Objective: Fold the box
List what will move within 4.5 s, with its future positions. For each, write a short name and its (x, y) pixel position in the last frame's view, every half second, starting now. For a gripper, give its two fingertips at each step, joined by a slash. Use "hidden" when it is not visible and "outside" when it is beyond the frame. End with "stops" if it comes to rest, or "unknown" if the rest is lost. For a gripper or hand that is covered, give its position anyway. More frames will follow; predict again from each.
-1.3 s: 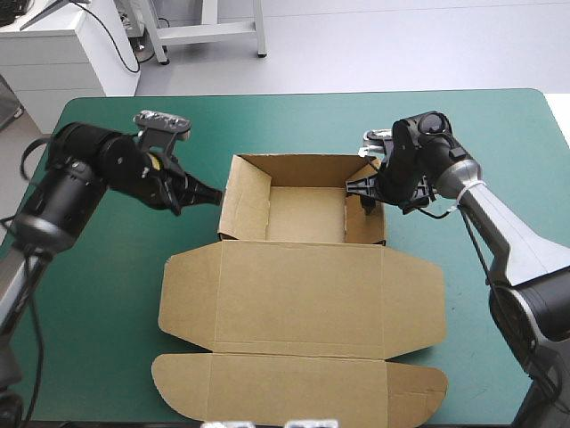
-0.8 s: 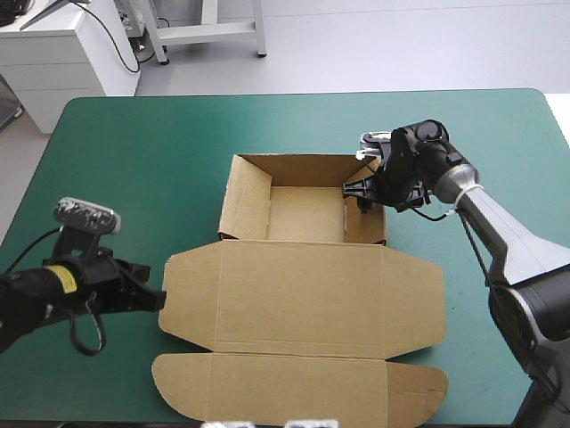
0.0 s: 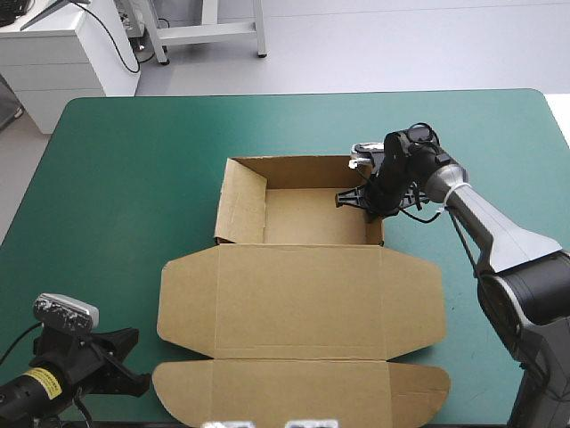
open cardboard box: (301, 296) (401, 267) (499, 239) (497, 243) (495, 248) stops
left gripper: (137, 332)/(149, 380) (137, 331)/(148, 383) (137, 330)/(148, 385) (139, 326)/(150, 384) (142, 322)/(153, 384) (140, 323)/(152, 389) (137, 327)/(147, 399) (133, 331)/(143, 409) stops
right gripper: (369, 221)/(381, 219) outside outside outside (426, 250)/(438, 192) (432, 281)/(447, 220) (442, 332)/(461, 266) (452, 384)/(475, 312) (452, 393)/(475, 322) (452, 392)/(474, 322)

